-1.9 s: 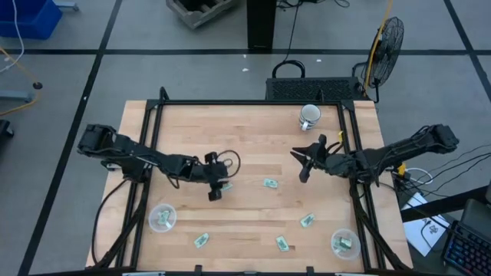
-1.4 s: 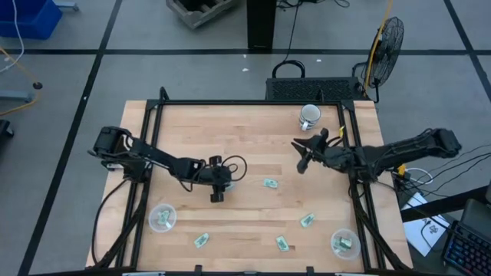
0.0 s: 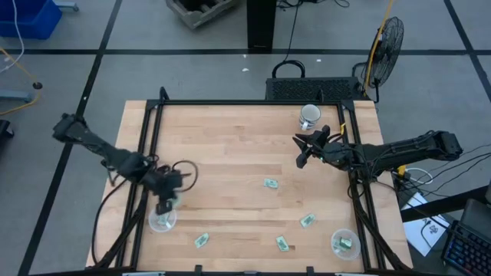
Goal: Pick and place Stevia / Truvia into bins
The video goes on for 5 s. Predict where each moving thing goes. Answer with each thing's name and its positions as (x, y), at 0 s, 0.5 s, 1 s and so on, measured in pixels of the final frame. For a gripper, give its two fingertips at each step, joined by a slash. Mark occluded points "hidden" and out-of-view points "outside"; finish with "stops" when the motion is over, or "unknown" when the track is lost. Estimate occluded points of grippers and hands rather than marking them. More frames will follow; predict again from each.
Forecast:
green sweetener packet: (176, 199) hidden hidden hidden hidden (166, 219) stops
robot's left gripper: (177, 197)/(177, 197) (164, 214)/(164, 214) (168, 217)/(168, 217) (166, 217)/(167, 221) (178, 211)/(179, 216) (196, 179)/(198, 183) (199, 169)/(200, 174) (199, 163)/(201, 167) stops
robot's right gripper: (294, 137)/(296, 134) (294, 137)/(296, 134) (294, 137)/(296, 134) (293, 138)/(295, 135) (282, 154)/(283, 150) (274, 173)/(274, 163) (276, 191)/(275, 182) (276, 190)/(275, 180) (275, 189)/(275, 181) (274, 188)/(274, 181) (272, 183)/(272, 183)

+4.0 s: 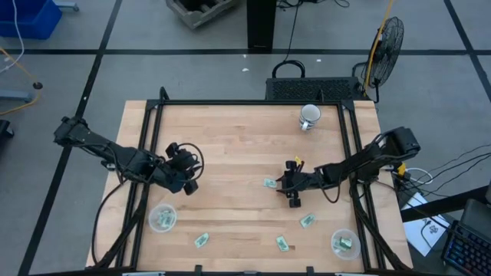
green sweetener packet: (270, 183) (267, 184) (265, 184) (280, 198) (307, 221) (334, 244) (341, 245) (344, 241) (343, 240) stops
robot's right gripper: (275, 189)/(275, 181) (274, 188)/(274, 181) (272, 183)/(272, 183) (279, 194)/(279, 194) (317, 235)/(317, 235) (347, 258)/(347, 258) (351, 252)/(351, 252) (355, 238)/(355, 238) (348, 237)/(349, 236) (334, 240)/(335, 239) (309, 211)/(308, 208)

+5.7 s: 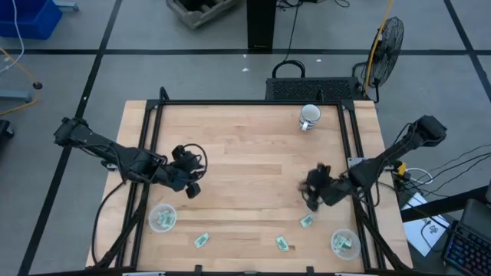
green sweetener packet: (201, 240) (201, 240) (201, 240) (201, 240) (201, 240) (201, 240) (201, 240) (201, 240) (203, 240) (208, 236) (209, 229)
robot's left gripper: (204, 166)/(206, 171) (204, 213)/(204, 218) (203, 227)/(203, 232) (199, 233)/(199, 237) (199, 234)/(199, 238) (200, 233)/(199, 237) (200, 233)/(200, 237) (201, 236)/(201, 241) (202, 233)/(202, 238) (204, 235)/(203, 240) (212, 219)/(212, 219)
robot's right gripper: (298, 188)/(299, 184) (282, 160)/(283, 156) (282, 148)/(284, 143) (283, 144)/(285, 140) stops

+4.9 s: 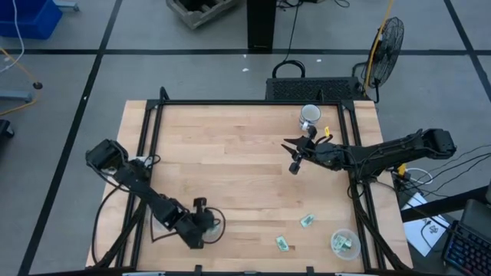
green sweetener packet: (213, 230) (197, 225) (182, 220) (170, 216) hidden hidden (165, 223) stops
robot's left gripper: (210, 224)/(210, 224) (204, 214)/(204, 214) (160, 217)/(161, 217) (160, 213)/(160, 214) (163, 212)/(163, 213) (160, 211)/(163, 216) (184, 197)/(186, 204) (194, 180)/(195, 187) (197, 167)/(199, 173) stops
robot's right gripper: (282, 143)/(284, 139) (282, 143)/(284, 139) (282, 143)/(284, 139) (282, 143)/(284, 139) (281, 146)/(283, 142) (280, 147)/(283, 142) (276, 168)/(276, 162) (295, 197)/(294, 191) (314, 218)/(314, 214) (314, 214)/(316, 211) (311, 218)/(314, 215)

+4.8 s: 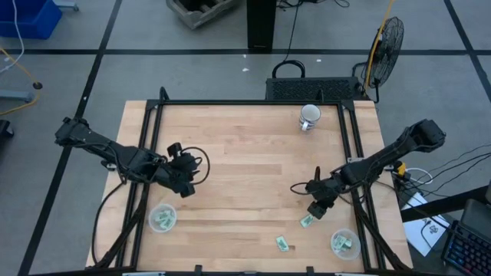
green sweetener packet: (307, 220) (306, 221) (307, 225) (318, 237) (343, 245) (347, 240) stops
robot's right gripper: (313, 215)/(316, 213) (308, 220)/(311, 217) (308, 219)/(309, 218) (319, 233)/(319, 233) (350, 243)/(350, 243) (350, 236)/(351, 236) (347, 241)/(350, 240) (320, 230)/(321, 229) (338, 237)/(339, 237) (356, 233)/(356, 233) (356, 228)/(356, 228)

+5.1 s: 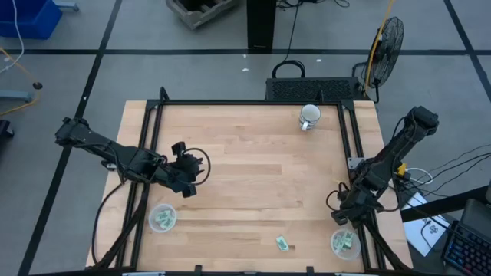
robot's left gripper: (202, 163)/(204, 169) (202, 163)/(204, 169) (202, 163)/(204, 169) (202, 163)/(204, 169) (202, 163)/(204, 169) (207, 160)/(209, 167) (234, 183)/(234, 189) (255, 211)/(254, 217) (256, 204)/(255, 209) (257, 179)/(257, 185) (257, 178)/(258, 184)
robot's right gripper: (356, 228)/(356, 228) (350, 238)/(350, 238) (338, 244)/(338, 244) (339, 244)/(339, 244) (336, 242)/(336, 242) (296, 208)/(296, 208) (282, 176)/(282, 176) (280, 170)/(280, 170) (285, 210)/(284, 204) (281, 233)/(279, 227) (280, 238)/(278, 231)

